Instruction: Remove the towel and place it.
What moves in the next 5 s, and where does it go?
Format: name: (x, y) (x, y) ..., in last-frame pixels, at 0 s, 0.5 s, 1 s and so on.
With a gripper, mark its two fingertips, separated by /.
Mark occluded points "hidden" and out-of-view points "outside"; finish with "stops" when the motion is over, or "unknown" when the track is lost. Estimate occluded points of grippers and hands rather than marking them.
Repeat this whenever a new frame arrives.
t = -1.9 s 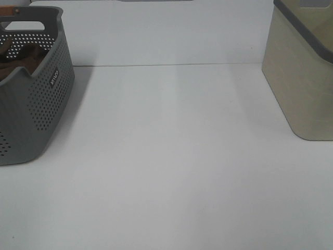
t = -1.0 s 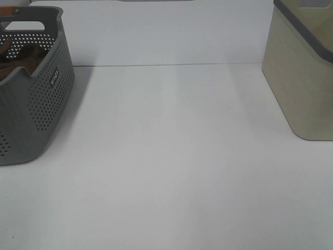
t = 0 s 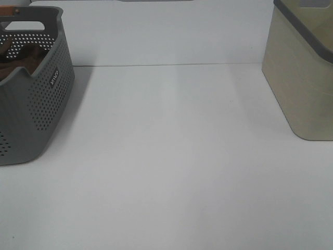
left gripper: outside outside outside outside outside outside outside outside (0, 40)/(22, 38) (0, 47)/(15, 46) (0, 55)/(6, 55)

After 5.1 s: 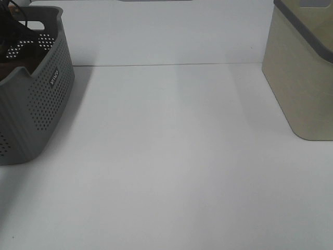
brown towel: (18, 63) (18, 61) (20, 44) (24, 36) (62, 36) (98, 43) (110, 46) (111, 45) (116, 46) (137, 54) (169, 62)
right gripper: outside outside outside outside outside (267, 103)/(285, 83) (221, 101)/(241, 80) (184, 89)/(201, 75) (173, 75)/(184, 70) (195, 76)/(197, 74) (232, 82)/(235, 81)

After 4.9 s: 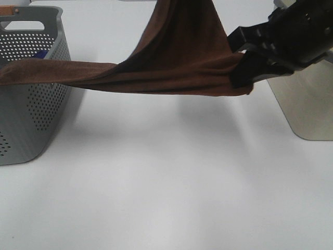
brown towel: (162, 61) (189, 64) (215, 66) (213, 72) (189, 54) (184, 37) (190, 51) (196, 64) (192, 100) (183, 147) (180, 172)
left gripper: outside outside outside outside outside outside outside (113, 24)/(119, 25) (97, 90)/(102, 90) (72, 187)/(78, 188) (61, 240)/(67, 241)
right gripper: (232, 82)/(235, 81) outside outside outside outside outside outside (262, 41)/(266, 42) (279, 99)/(284, 99) (304, 186)/(310, 186) (319, 234)/(325, 234)

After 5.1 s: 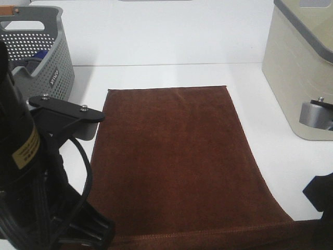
left gripper: (60, 248)/(67, 249) (40, 249)/(85, 249) (44, 166)/(92, 166) (50, 80)/(98, 82) (74, 60)/(112, 63) (100, 67)/(130, 71) (100, 73)/(129, 77) (98, 78)/(126, 82) (97, 83)/(122, 87) (96, 92)/(118, 95) (104, 98)/(114, 98)
right gripper: (322, 242)/(328, 242) (302, 247)/(332, 249) (273, 169)/(306, 169) (243, 89)/(276, 88) (216, 76)/(239, 73) (208, 85)/(228, 83) (213, 94)/(229, 92) (218, 95)/(229, 93) (223, 87)/(228, 86) (225, 84)/(228, 83) (225, 84)/(228, 83)

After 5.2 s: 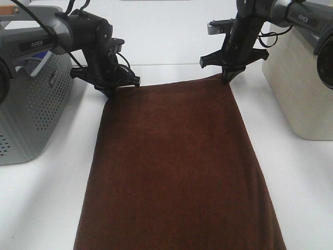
brown towel: (178, 174) (178, 169) (178, 161) (177, 159) (178, 162) stops
left gripper: (110, 97)/(113, 97) (112, 83)/(115, 83) (115, 54)/(119, 54) (116, 52)/(121, 53) (115, 52)/(130, 56) (114, 52)/(130, 55) outside outside outside outside outside
right gripper: (225, 83)/(228, 83) (225, 71)/(228, 70) (222, 51)/(226, 51) (220, 47)/(223, 47) (220, 52)/(227, 52) (216, 48)/(233, 48) (224, 24)/(244, 22) (229, 8)/(252, 6) outside (325, 43)/(327, 91) outside

